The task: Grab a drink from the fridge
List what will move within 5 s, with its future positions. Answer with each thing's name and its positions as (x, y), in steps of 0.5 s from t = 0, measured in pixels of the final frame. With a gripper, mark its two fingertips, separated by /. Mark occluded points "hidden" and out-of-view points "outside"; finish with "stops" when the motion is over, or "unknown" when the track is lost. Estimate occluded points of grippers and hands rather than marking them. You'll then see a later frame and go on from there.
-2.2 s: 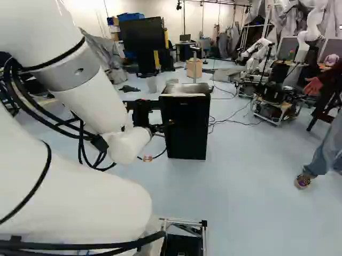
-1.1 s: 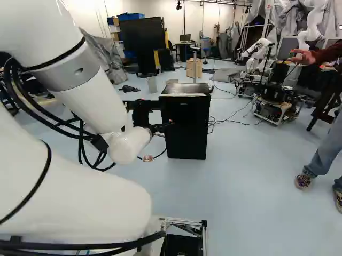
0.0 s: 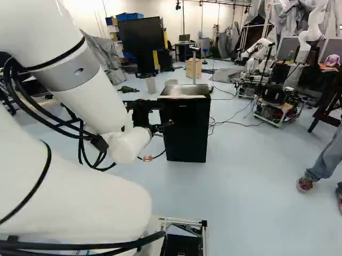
black mini fridge door: (185, 129) (184, 131) (186, 134) (190, 137) (195, 141) (198, 143) stops
black gripper with orange fingertips: (173, 122)/(149, 113) (173, 122)/(149, 113) (173, 122)/(149, 113) (173, 122)/(149, 113) (173, 122)/(149, 113) (173, 122)/(149, 113) (173, 122)/(149, 112) (171, 119)/(147, 109) (168, 115)/(145, 106) (166, 115)/(144, 107) (165, 115)/(144, 109)

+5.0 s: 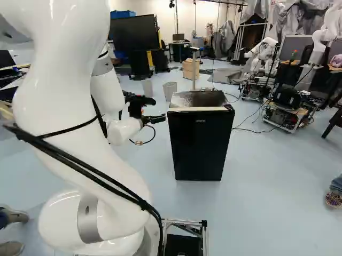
black gripper with orange fingertips: (165, 115)/(144, 109) (169, 116)/(149, 110) (173, 118)/(155, 113) (176, 120)/(160, 113) (175, 121)/(160, 112) (172, 120)/(158, 111) (172, 120)/(159, 111) (173, 121)/(161, 111) stops

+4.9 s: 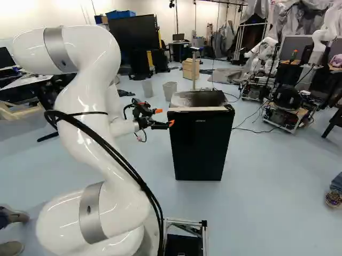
black mini fridge door: (200, 145) (200, 145) (200, 145) (200, 145) (200, 145) (200, 148) (201, 150) (201, 152) (201, 152) (202, 153) (203, 156)
black gripper with orange fingertips: (174, 121)/(162, 110) (176, 121)/(165, 110) (178, 124)/(167, 113) (179, 125)/(168, 114) (180, 126)/(168, 115) (180, 129)/(168, 118) (180, 131)/(167, 121) (180, 133)/(167, 124) (183, 136)/(170, 126) (187, 139)/(174, 128) (194, 143)/(181, 130)

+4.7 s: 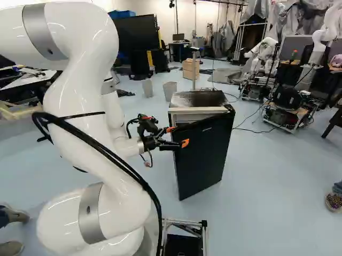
black mini fridge door: (202, 154) (204, 157) (207, 159) (210, 162) (217, 166) (225, 169) (234, 171) (243, 171) (250, 170) (254, 169) (255, 169)
black gripper with orange fingertips: (189, 140)/(176, 129) (197, 146)/(185, 131) (205, 151)/(194, 134) (213, 156)/(203, 137) (225, 164)/(216, 142) (237, 173)/(231, 148) (249, 179)/(246, 152) (262, 182)/(261, 153) (274, 182)/(276, 154) (283, 184)/(287, 155) (283, 179)/(280, 150)

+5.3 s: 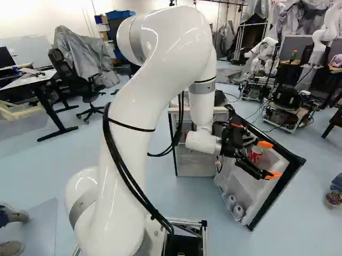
black gripper with orange fingertips: (282, 174)/(273, 146) (269, 163)/(254, 139) (255, 150)/(234, 132) (240, 140)/(216, 127) (227, 135)/(201, 127) (214, 133)/(189, 128) (204, 133)/(180, 130) (203, 134)/(179, 132) (204, 135)/(180, 133) stops

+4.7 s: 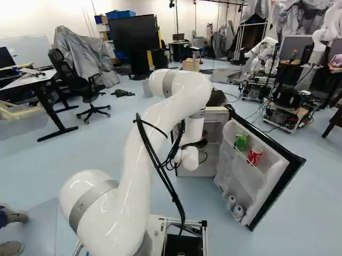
black gripper with orange fingertips: (204, 135)/(182, 134) (204, 134)/(183, 132) (206, 133)/(185, 132) (208, 133)/(188, 132) (209, 134)/(189, 133) (209, 135)/(191, 134) (209, 135)/(194, 134) (206, 134)/(196, 134) (206, 132)/(197, 132) (206, 130)/(196, 130) (205, 130)/(195, 130)

